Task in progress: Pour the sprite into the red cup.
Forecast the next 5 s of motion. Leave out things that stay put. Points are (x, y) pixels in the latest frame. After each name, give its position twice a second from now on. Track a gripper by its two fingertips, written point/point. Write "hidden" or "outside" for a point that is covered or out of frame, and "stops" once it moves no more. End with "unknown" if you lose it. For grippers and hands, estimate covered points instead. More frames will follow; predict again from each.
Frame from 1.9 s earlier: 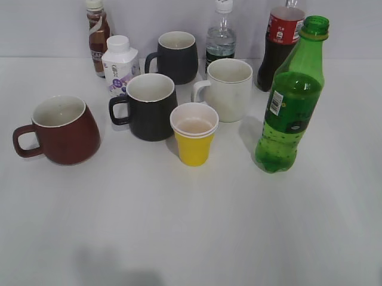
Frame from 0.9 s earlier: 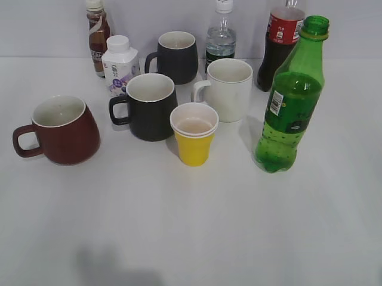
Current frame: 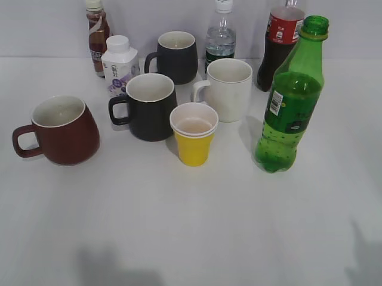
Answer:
dark red mug: (63, 130) (63, 130) (63, 130) (63, 130) (63, 130) (63, 130) (63, 129) (64, 126) (67, 124) (66, 119) (65, 128)
robot's left gripper: outside outside outside outside outside/(18, 154) (5, 163)/(27, 164) (10, 134)/(32, 135) (21, 127)/(40, 126) (36, 117)/(44, 117) (33, 117)/(37, 117) (7, 108)/(11, 108)
robot's right gripper: outside outside (381, 113)/outside (367, 114)/outside (364, 116)/outside (365, 119)/outside (361, 124)/outside (361, 124)/outside (360, 124)/outside (358, 134)/outside (325, 130)/(366, 117)

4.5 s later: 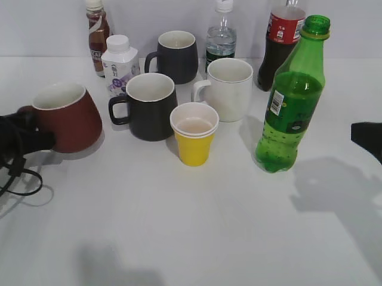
dark red mug: (65, 119) (65, 128) (66, 137) (68, 146) (75, 152) (77, 156) (93, 172) (118, 180) (156, 197) (172, 185) (169, 179)
green Sprite bottle: (292, 100) (292, 100) (292, 100) (292, 100) (292, 100) (293, 97) (293, 89) (273, 86) (257, 88) (247, 102) (244, 107)
robot's left gripper: (32, 116)/(36, 116) (6, 107)/(10, 108) (17, 100)/(21, 101) (45, 122)/(49, 123) (49, 123)/(53, 125) (52, 126)/(56, 128) (70, 141)/(73, 143) (99, 137)/(102, 140) (145, 159)/(148, 162) (158, 142)/(160, 145) (151, 141)/(154, 144)
robot's right gripper: (358, 132)/outside (322, 133)/(362, 120) (309, 174)/(346, 164) (286, 160)/(323, 147) (265, 159)/(302, 147) (254, 126)/(289, 118) (262, 122)/(285, 117) (252, 122)/(273, 109) (250, 110)/(269, 91) (251, 112)/(265, 90) (252, 111)/(264, 87)

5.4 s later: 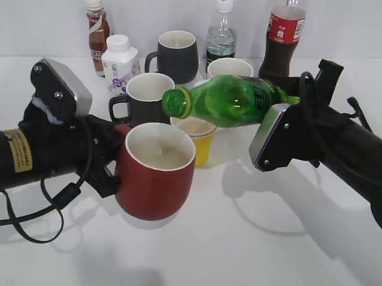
dark red mug: (154, 170) (155, 176) (155, 180) (155, 180) (155, 180) (155, 181) (155, 181) (155, 181) (157, 175) (159, 162) (154, 132)
green Sprite bottle: (240, 101) (236, 107) (235, 107) (234, 107) (233, 106) (232, 104) (233, 104) (233, 104) (237, 96) (246, 82) (275, 54)
robot's left gripper: (135, 133)/(138, 136) (137, 136)/(140, 139) (139, 139)/(141, 142) (139, 138)/(142, 141) (139, 138)/(142, 141) (139, 139)/(141, 142) (138, 139)/(141, 143) (138, 140)/(141, 143) (139, 138)/(141, 141) (139, 124)/(142, 127) (132, 99)/(136, 101)
robot's right gripper: (255, 100)/(267, 75) (257, 100)/(266, 75) (257, 96)/(264, 72) (258, 95)/(263, 72) (257, 89)/(261, 65) (258, 85)/(261, 62) (259, 84)/(262, 61) (259, 84)/(262, 61) (261, 82)/(264, 60) (264, 81)/(275, 58) (262, 79)/(283, 60)

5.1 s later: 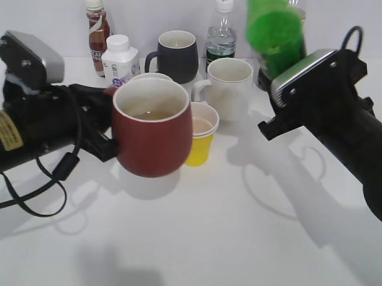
dark red mug: (151, 126) (105, 108) (77, 107) (72, 124) (67, 118) (63, 113) stops
green Sprite bottle: (282, 48) (299, 53) (311, 55) (316, 55) (316, 55) (317, 56) (317, 57) (314, 59) (317, 64) (318, 70) (317, 72)
robot's left gripper: (128, 95)/(131, 98) (75, 85)/(79, 87) (37, 90)/(41, 91) (41, 118)/(44, 119) (30, 115)/(33, 115) (29, 107)/(34, 108) (12, 115)/(33, 117) outside/(11, 108) outside outside outside
robot's right gripper: (265, 78)/(287, 61) (273, 86)/(296, 80) (273, 89)/(297, 84) (279, 88)/(303, 85) (280, 88)/(303, 85) (280, 88)/(303, 85) (292, 87)/(316, 85) (294, 90)/(316, 86) (289, 92)/(310, 90) (284, 94)/(317, 92) (294, 119)/(330, 116)

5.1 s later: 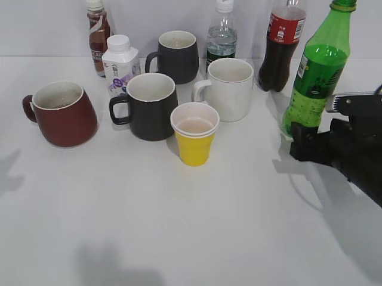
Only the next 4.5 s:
robot's right gripper: (296, 127)/(332, 124) (299, 170)/(335, 164) (355, 203)/outside outside stops

